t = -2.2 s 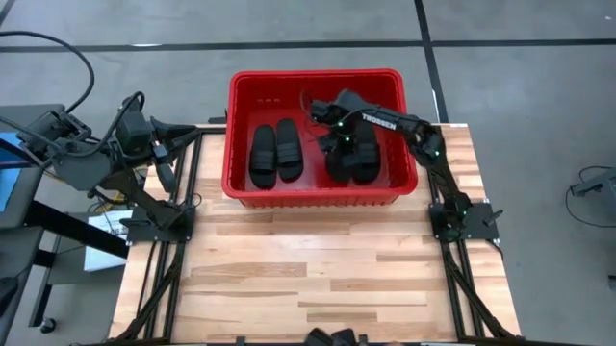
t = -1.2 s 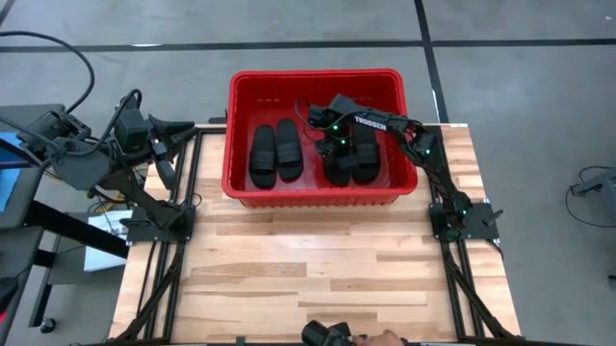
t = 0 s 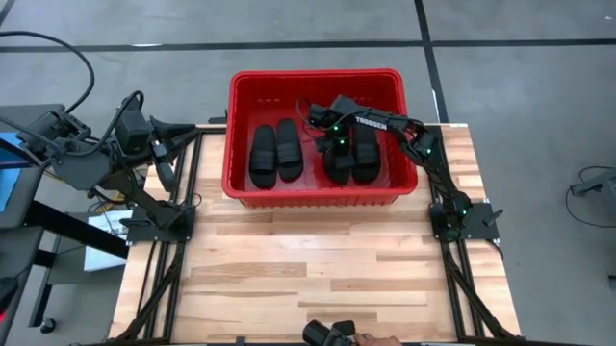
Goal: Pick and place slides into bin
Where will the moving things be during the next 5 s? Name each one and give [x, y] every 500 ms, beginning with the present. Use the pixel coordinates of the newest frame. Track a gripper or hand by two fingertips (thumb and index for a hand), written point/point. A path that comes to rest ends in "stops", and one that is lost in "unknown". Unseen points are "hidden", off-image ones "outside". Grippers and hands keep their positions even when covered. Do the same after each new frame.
hand on the right: [353, 341]/[356, 334] [353, 335]/[362, 331] [353, 335]/[363, 330] [352, 331]/[364, 326] [346, 325]/[362, 325] [345, 325]/[361, 324] [345, 328]/[362, 324] [343, 322]/[360, 318] [353, 315]/[368, 311] [374, 318]/[382, 312] outside
robot's right gripper: [342, 164]/[341, 159] [340, 166]/[339, 157] [340, 167]/[339, 156] [340, 164]/[339, 154] [339, 163]/[338, 152] [338, 161]/[337, 149] [341, 161]/[340, 150] [337, 154]/[336, 142] [338, 140]/[338, 128] [338, 97]/[344, 82] [365, 78]/[372, 64]

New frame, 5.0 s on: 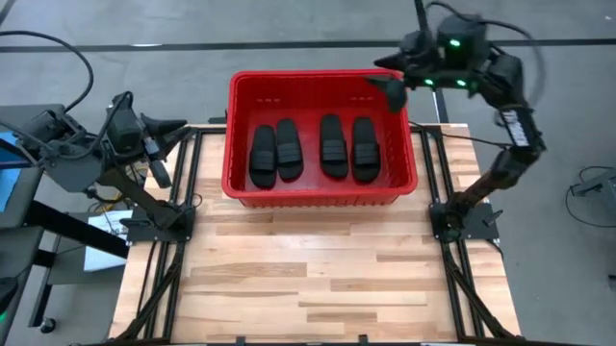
hand on the right: outside outside outside outside outside outside outside outside [364, 334]/[369, 324] [353, 335]/[356, 325] [349, 334]/[352, 324]
robot's left gripper: [189, 123]/[192, 128] [190, 139]/[192, 143] [202, 173]/[204, 177] [196, 187]/[195, 192] [192, 178]/[192, 183] stops
robot's right gripper: [365, 78]/[372, 64] [384, 103]/[392, 85] [383, 136]/[397, 119] [424, 129]/[442, 113] [397, 102]/[413, 83] [359, 54]/[362, 49] [336, 34]/[336, 34] [321, 56]/[321, 56] [313, 111]/[313, 111] [314, 135]/[314, 135] [314, 140]/[314, 140]

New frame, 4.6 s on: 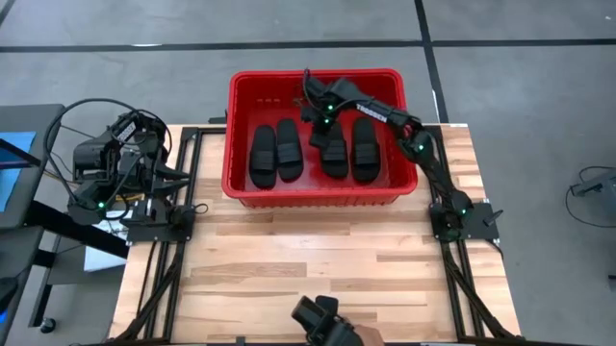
hand on the right: [350, 335]/[353, 326] [348, 333]/[351, 324] [347, 331]/[350, 322] [347, 330]/[350, 320] [343, 329]/[343, 318] [341, 334]/[344, 325] outside outside outside outside outside
robot's left gripper: [193, 178]/[192, 183] [193, 178]/[192, 183] [193, 178]/[192, 183] [193, 178]/[192, 183] [193, 178]/[192, 183] [193, 178]/[192, 183] [187, 145]/[187, 150] [176, 120]/[176, 121] [202, 166]/[203, 167] [191, 188]/[191, 188] [173, 195]/[173, 195]
robot's right gripper: [314, 137]/[314, 137] [316, 141]/[316, 141] [324, 142]/[324, 142] [327, 139]/[327, 139] [322, 135]/[322, 135] [301, 84]/[301, 84] [365, 53]/[365, 53] [392, 116]/[392, 116] [395, 184]/[395, 184] [404, 193]/[404, 193] [407, 202]/[407, 202]

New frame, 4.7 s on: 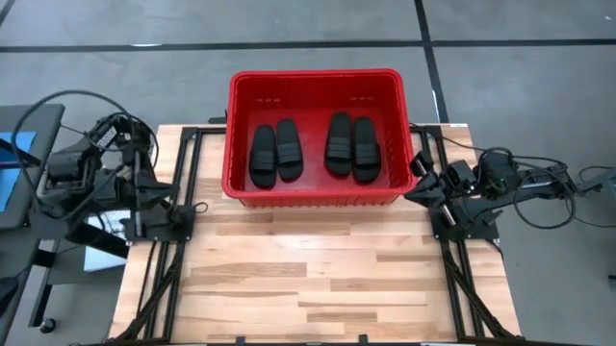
robot's left gripper: [183, 189]/[183, 189] [169, 203]/[169, 203] [116, 312]/[116, 312] [182, 232]/[182, 232] [214, 216]/[214, 216] [208, 214]/[208, 214] [208, 214]/[208, 214] [224, 223]/[224, 223] [223, 232]/[223, 232] [228, 234]/[228, 234] [233, 238]/[233, 238]
robot's right gripper: [404, 195]/[404, 195] [407, 201]/[407, 201] [412, 203]/[412, 203] [411, 204]/[411, 204] [405, 210]/[405, 210] [405, 215]/[405, 215] [403, 224]/[403, 224] [407, 233]/[407, 233] [407, 246]/[407, 246] [398, 241]/[398, 241] [396, 238]/[396, 238]

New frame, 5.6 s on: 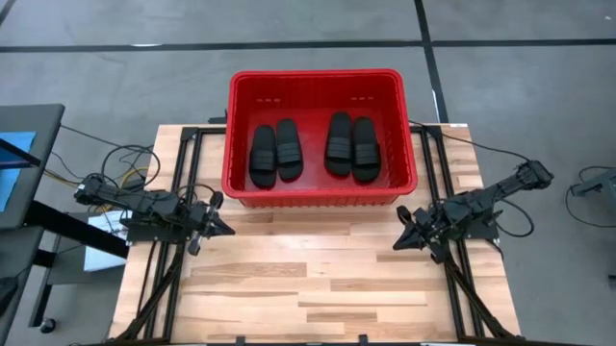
hand on the left: outside outside outside outside outside outside [0, 304]/[5, 301] [0, 294]/[7, 289] stops

